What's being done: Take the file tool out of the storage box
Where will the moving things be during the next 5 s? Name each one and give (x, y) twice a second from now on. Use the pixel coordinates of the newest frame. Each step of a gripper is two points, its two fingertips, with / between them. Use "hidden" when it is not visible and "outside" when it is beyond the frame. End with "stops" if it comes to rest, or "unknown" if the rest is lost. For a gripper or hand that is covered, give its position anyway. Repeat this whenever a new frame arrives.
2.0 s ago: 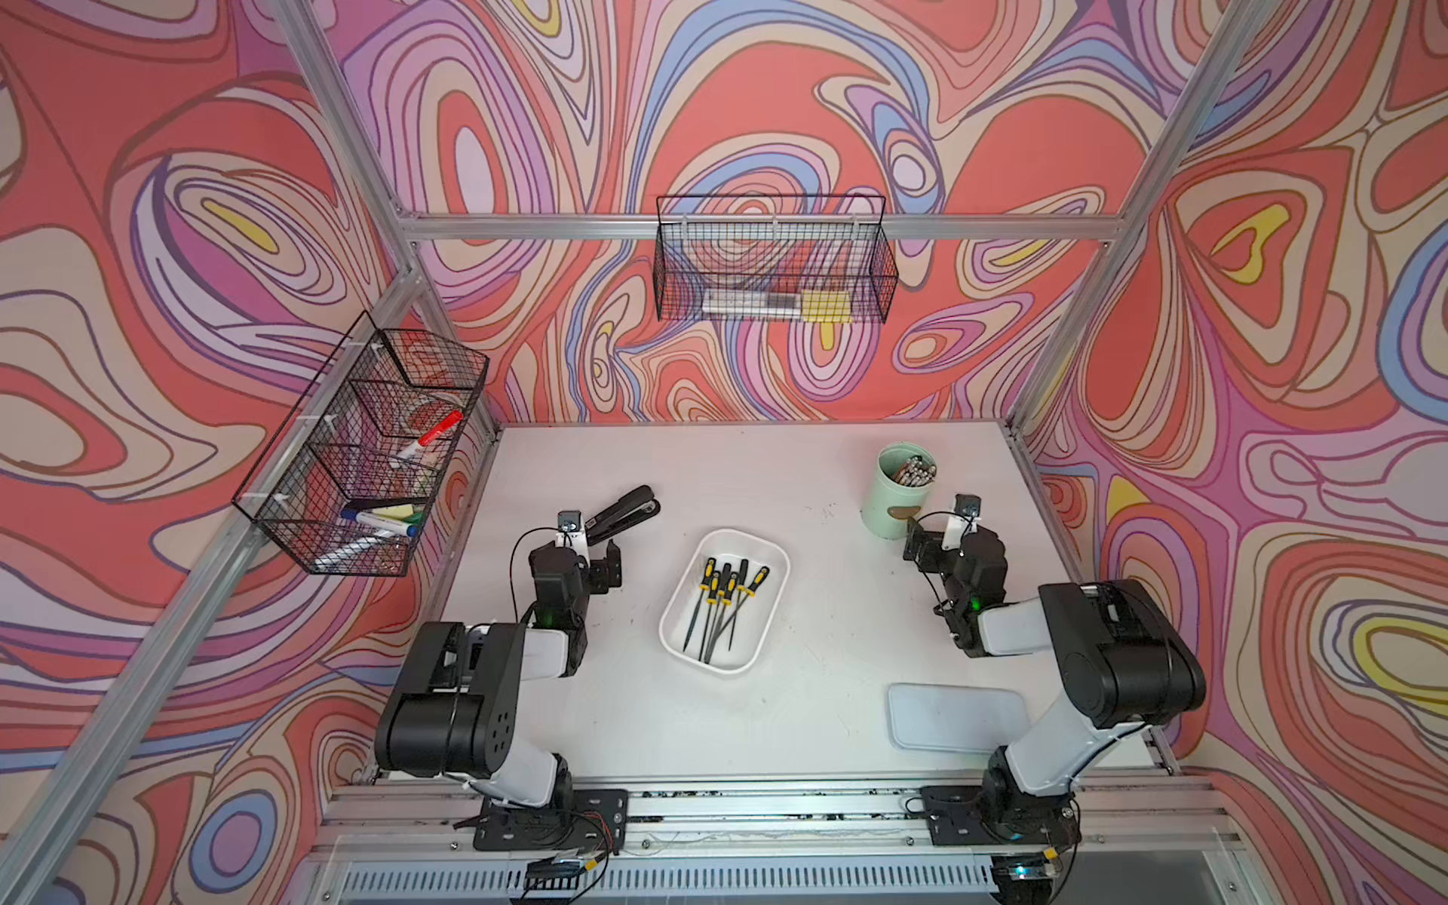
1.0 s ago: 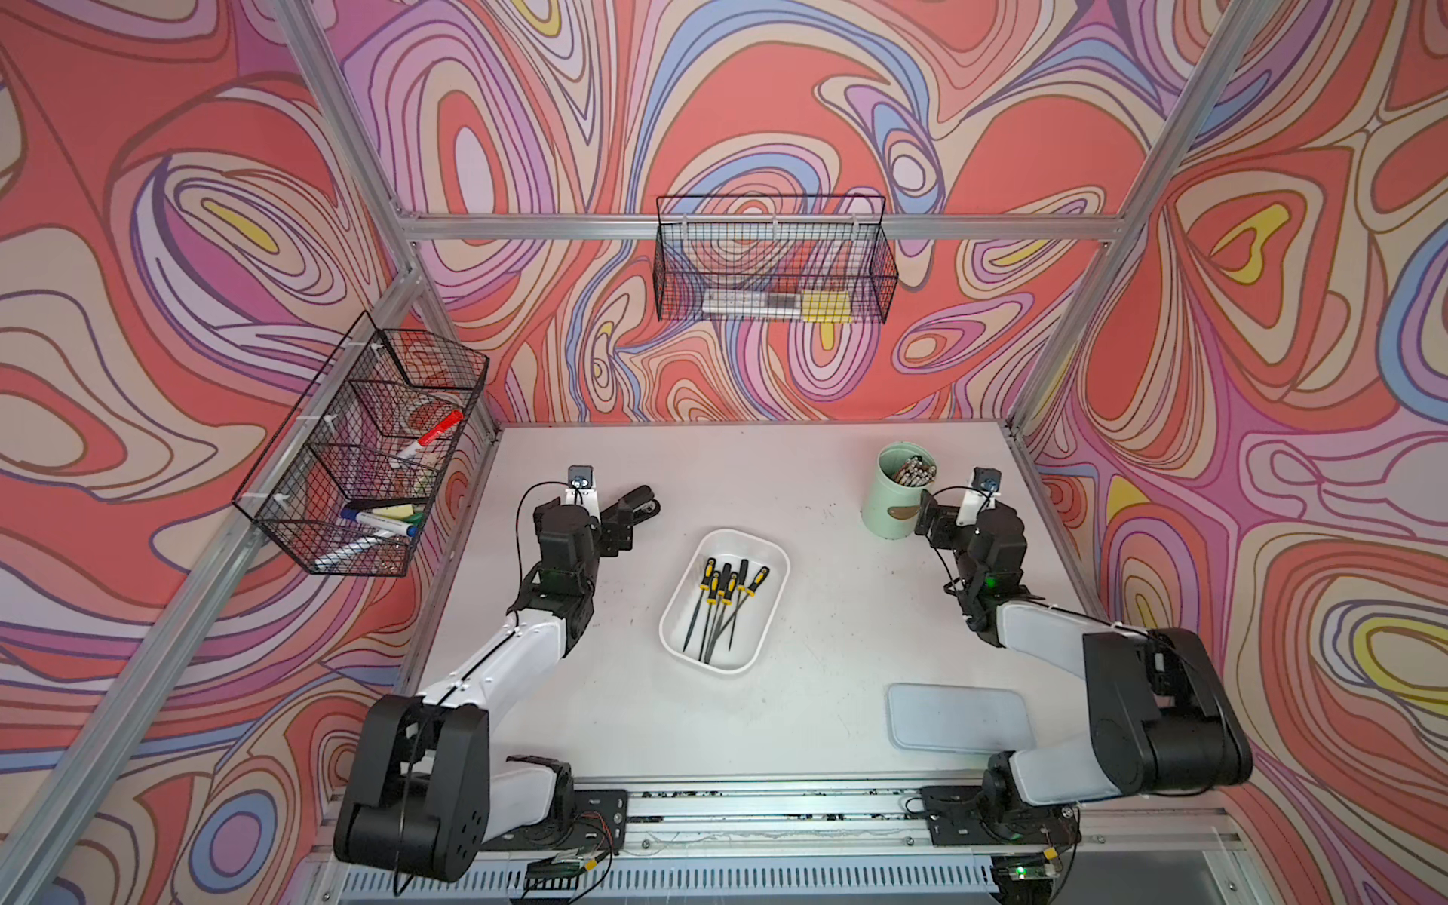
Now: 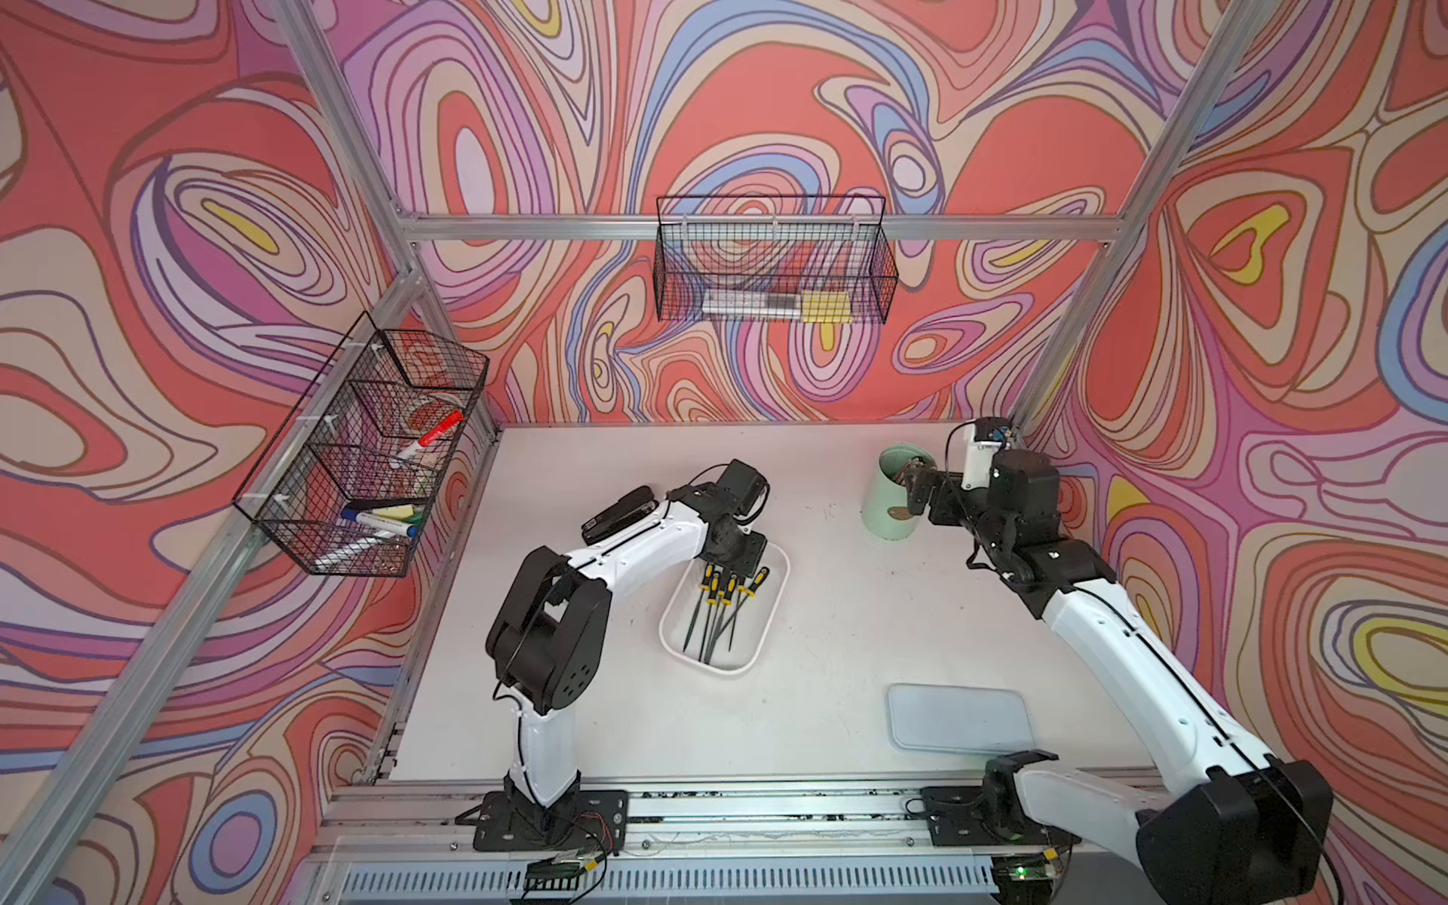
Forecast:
file with yellow-black handle: (738, 602) (738, 602) (738, 602) (734, 604) (733, 594) (750, 529) (779, 484) (785, 477) (783, 480) (781, 477) (817, 477)
robot's left gripper: (729, 553)/(757, 563) (741, 560)/(757, 565) (740, 565)/(754, 569) (740, 565)/(753, 569) (748, 554)/(756, 556) (750, 465)/(756, 463) (784, 414)/(785, 412) (786, 416)/(786, 414) (786, 421)/(787, 418) (786, 421)/(786, 418) (766, 442)/(778, 430)
robot's right gripper: (908, 472)/(966, 477) (896, 484)/(954, 485) (892, 489)/(950, 489) (890, 490)/(947, 489) (884, 495)/(940, 492) (844, 516)/(868, 511) (812, 539)/(809, 535) (794, 522)/(790, 519) (777, 517)/(776, 516) (775, 516)/(775, 516) (811, 514)/(812, 514)

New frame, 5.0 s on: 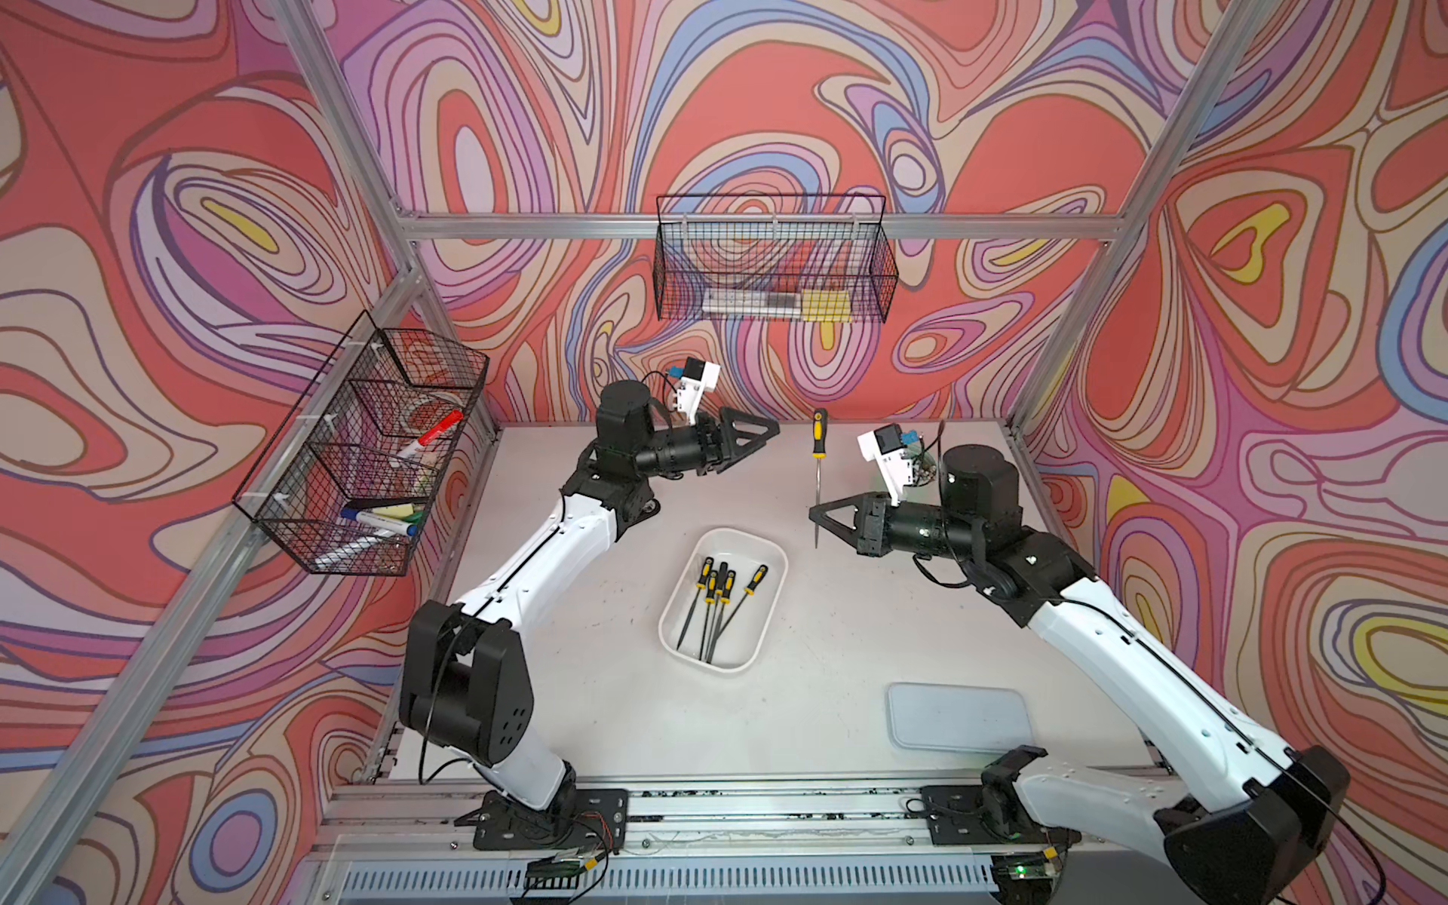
file with yellow-black handle: (817, 477) (860, 538) (872, 582) (875, 601) stops
robot's left gripper: (766, 442)/(778, 430) (707, 498)/(740, 492) (689, 528)/(741, 532) (685, 538)/(737, 542) (681, 541)/(733, 545) (688, 550)/(735, 555) (720, 555)/(749, 563) (743, 566)/(767, 574) (748, 573)/(769, 581) (755, 575)/(764, 578) (756, 543)/(765, 545)
robot's right gripper: (811, 514)/(812, 514) (865, 569)/(868, 569) (872, 607)/(875, 607) (876, 628)/(879, 628) (875, 629)/(880, 629) (877, 624)/(888, 624) (838, 567)/(891, 566) (837, 572)/(889, 569) (835, 571)/(888, 569) (833, 571)/(884, 568) (821, 572)/(858, 571)

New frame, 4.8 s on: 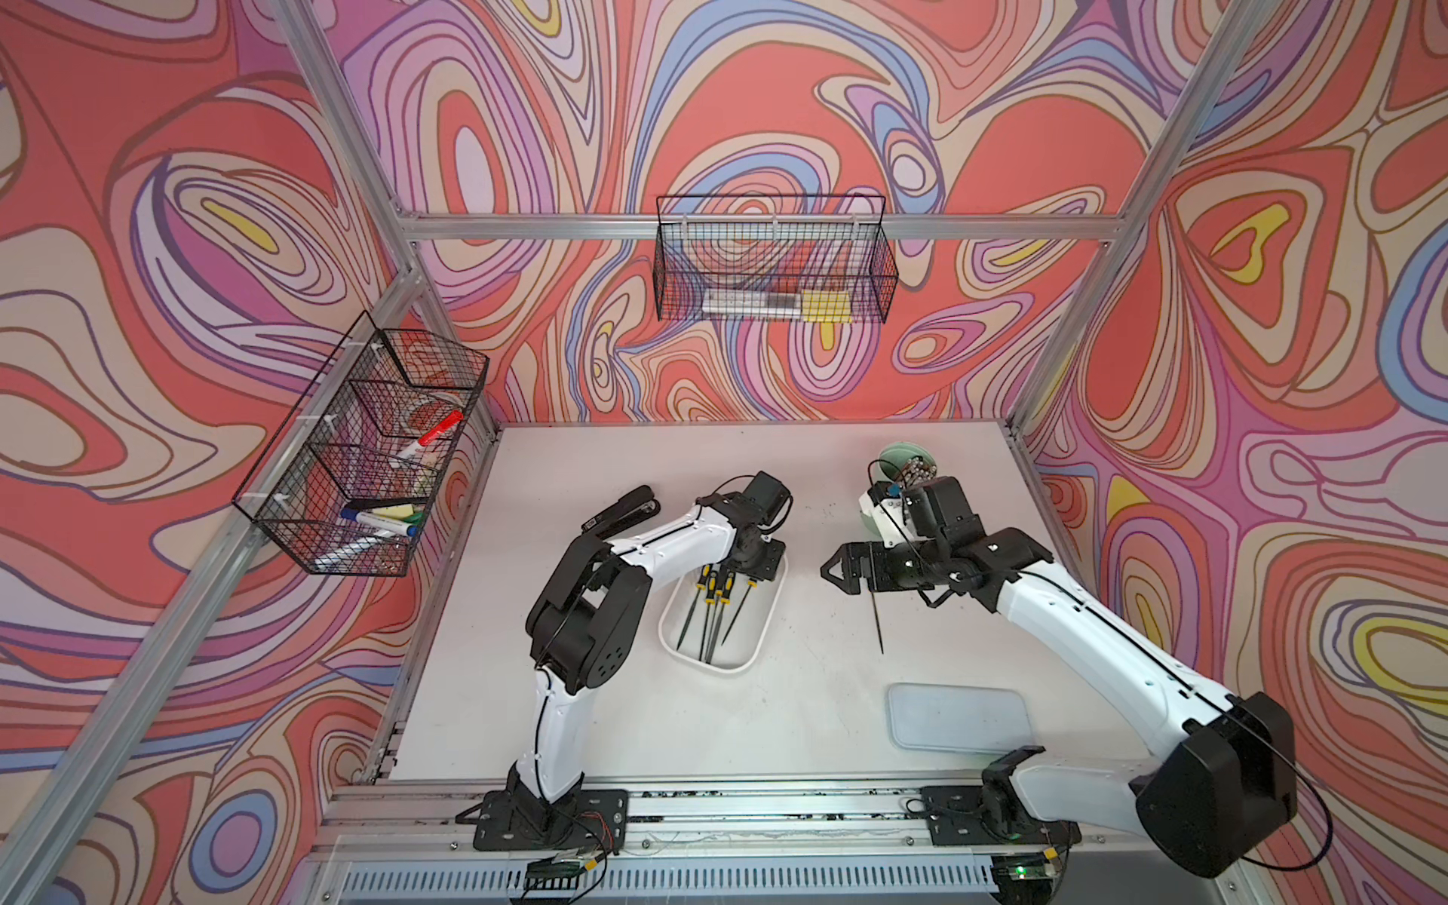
file with yellow-black handle: (742, 602) (746, 574) (760, 568) (765, 570) (765, 568) (793, 559) (826, 571) (848, 597) (851, 606) stops
robot's left gripper: (757, 565)/(766, 568) (744, 522)/(753, 521) (753, 522)/(761, 519) (754, 524)/(762, 520) (755, 524)/(763, 521) (743, 508)/(791, 498) (720, 520)/(774, 526) (707, 528)/(761, 539) (706, 529)/(761, 540) (706, 531)/(759, 542) (707, 553)/(747, 561)
robot's right gripper: (825, 572)/(871, 570) (814, 571)/(841, 575) (782, 574)/(799, 577) (768, 586)/(779, 588) (762, 587)/(765, 587) (776, 583)/(778, 583) (835, 591)/(838, 592) (847, 618)/(850, 618) (853, 629)/(855, 629) (847, 629)/(860, 629) (823, 598)/(849, 598)

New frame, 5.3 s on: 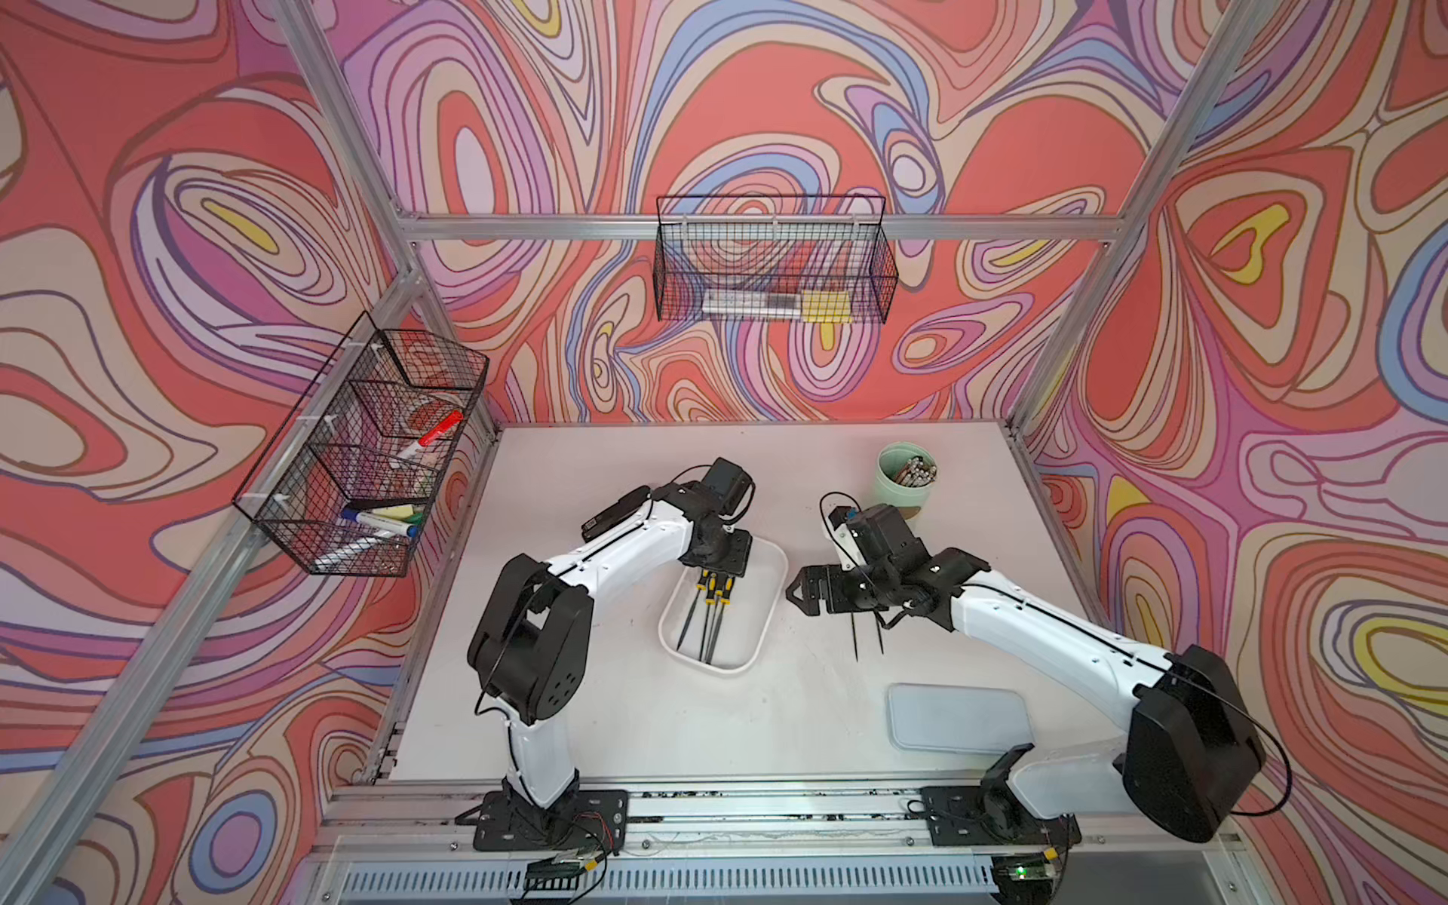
file with yellow-black handle: (713, 609) (713, 609) (713, 609) (713, 609) (713, 608) (717, 594) (741, 555) (767, 530) (782, 519) stops
robot's left gripper: (711, 558)/(742, 564) (716, 567)/(736, 571) (719, 563)/(733, 566) (720, 562)/(734, 564) (721, 565)/(732, 567) (724, 558)/(732, 559) (736, 502)/(744, 501) (784, 463)/(787, 461) (785, 458)/(788, 456) stops
robot's right gripper: (790, 594)/(838, 591) (782, 599)/(828, 595) (782, 601)/(828, 597) (782, 603)/(828, 598) (784, 608)/(829, 603) (785, 604)/(830, 599) (773, 601)/(805, 594) (769, 579)/(771, 577) (771, 571)/(770, 571) stops

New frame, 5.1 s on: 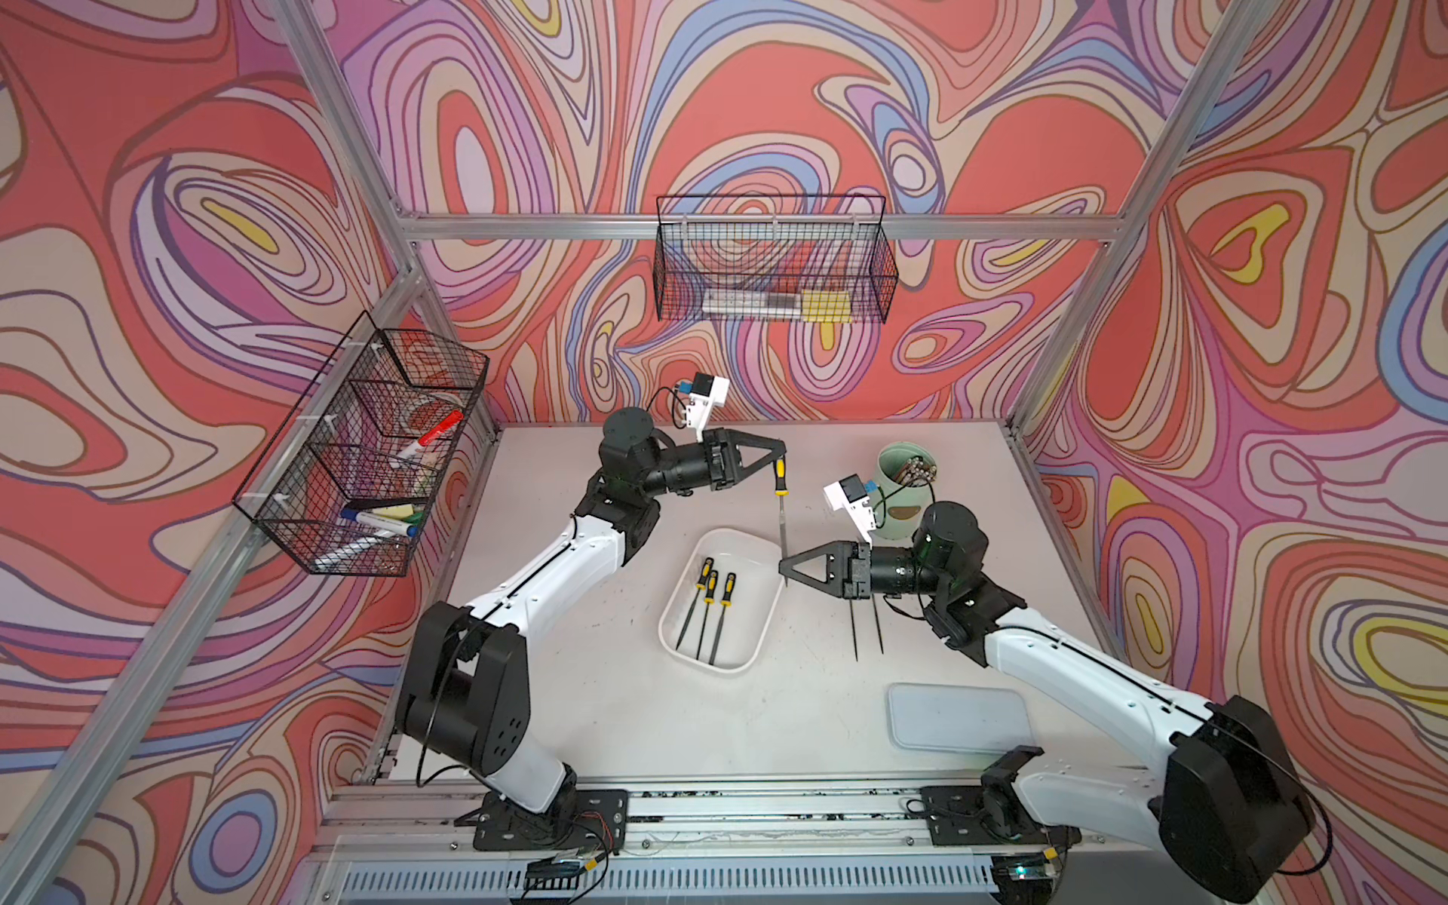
file with yellow-black handle: (783, 514) (803, 517) (830, 533) (877, 584) (893, 596) stops
robot's left gripper: (782, 451)/(783, 449) (777, 454)/(786, 443) (724, 478)/(761, 469) (707, 515)/(756, 518) (700, 523)/(750, 528) (697, 521)/(748, 526) (695, 527)/(746, 532) (696, 534)/(747, 540) (704, 549)/(744, 555) (716, 563)/(746, 567) (726, 574)/(745, 577)
robot's right gripper: (780, 569)/(780, 568) (780, 568)/(780, 568) (830, 576)/(831, 576) (881, 629)/(884, 629) (897, 630)/(899, 630) (896, 634)/(899, 634) (894, 637)/(898, 637) (891, 626)/(901, 626) (836, 549)/(866, 551) (809, 559)/(839, 565) (809, 560)/(839, 564)

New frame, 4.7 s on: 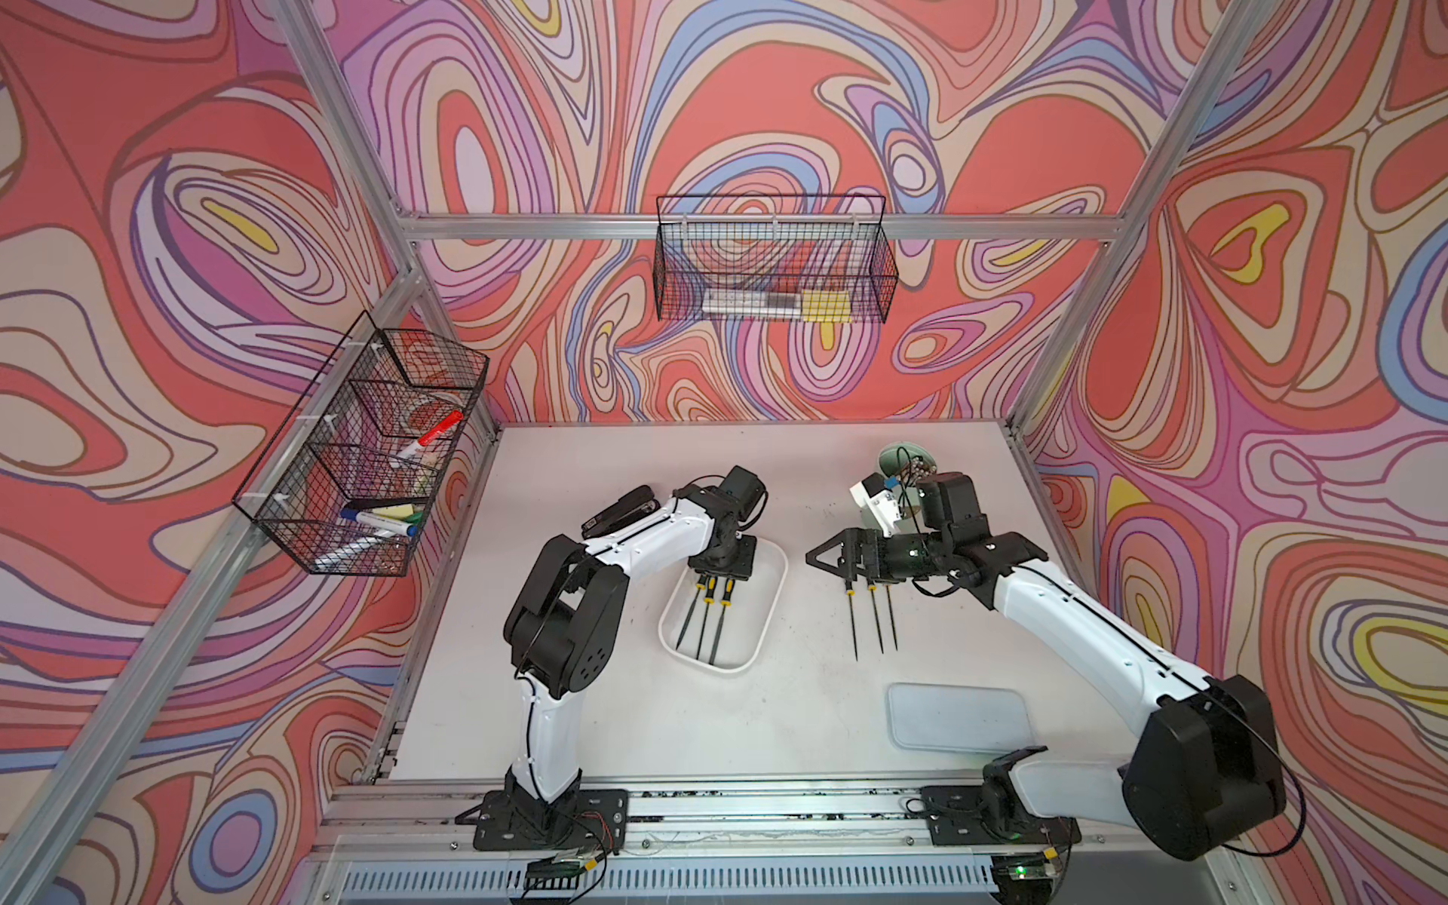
file with yellow-black handle: (722, 615) (722, 615) (722, 615) (728, 606) (750, 581) (761, 571) (761, 565) (758, 561) (763, 560) (796, 567) (828, 578)
robot's left gripper: (719, 568)/(744, 572) (725, 574)/(743, 577) (725, 580)/(739, 583) (730, 578)/(739, 579) (748, 531)/(757, 529) (755, 526)/(765, 524) (752, 519)/(761, 517) (750, 517)/(759, 515) (749, 515)/(759, 512) (718, 513)/(767, 499) (690, 515)/(744, 513)
robot's right gripper: (809, 559)/(839, 564) (810, 560)/(839, 564) (810, 563)/(839, 566) (816, 573)/(841, 576) (816, 569)/(834, 573) (773, 587)/(789, 588) (761, 591)/(772, 592) (757, 592)/(761, 592) (757, 589)/(759, 589) (780, 590)/(782, 590) (829, 604)/(832, 604)

